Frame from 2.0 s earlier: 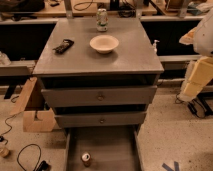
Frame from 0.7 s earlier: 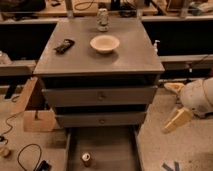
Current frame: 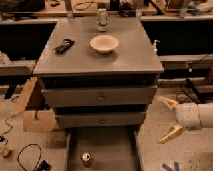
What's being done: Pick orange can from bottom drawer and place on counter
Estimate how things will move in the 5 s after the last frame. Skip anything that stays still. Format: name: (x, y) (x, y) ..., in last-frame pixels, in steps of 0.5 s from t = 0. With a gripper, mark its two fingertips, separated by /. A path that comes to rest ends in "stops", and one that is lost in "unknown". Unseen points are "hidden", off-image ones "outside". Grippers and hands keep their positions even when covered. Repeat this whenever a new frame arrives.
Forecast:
robot gripper: (159, 98)/(158, 142) (154, 100)/(155, 144) (142, 108)/(143, 150) (128, 117)/(126, 156) (118, 122)/(115, 159) (110, 126)/(108, 161) (98, 132)/(98, 165) (88, 137)/(89, 169) (82, 142)/(84, 170) (78, 146)/(80, 170) (76, 149)/(78, 170)

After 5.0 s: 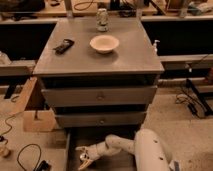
orange can: (85, 159) (84, 160) (82, 161) (85, 158) (94, 154) (102, 157) (113, 156) (115, 155) (118, 149) (124, 134) (133, 111)
robot gripper: (76, 149)/(78, 170) (76, 153)/(78, 168) (75, 157)/(77, 169) (78, 154)/(80, 165) (87, 148)/(88, 161) (94, 151)/(95, 166) (104, 148)/(104, 165) (107, 148)/(107, 164) (109, 141)/(109, 157) (116, 125)/(114, 141) (125, 99)/(121, 112)

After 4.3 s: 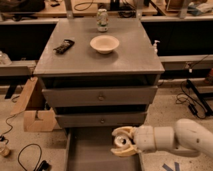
orange can: (121, 142) (130, 119) (138, 95) (145, 77) (147, 69) (142, 56) (136, 47) (133, 43) (132, 48) stops
robot gripper: (112, 134)/(111, 150) (122, 108)/(119, 122) (131, 81)/(127, 93) (139, 61)/(133, 71) (142, 53)/(135, 61) (138, 41)/(131, 48) (134, 32)/(126, 38) (131, 29)/(123, 33) (130, 34)/(122, 39) stops

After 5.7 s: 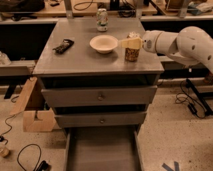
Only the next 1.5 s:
robot gripper: (129, 35)/(118, 44) (130, 34)/(119, 42) (145, 32)/(137, 37) (159, 29)/(152, 35)

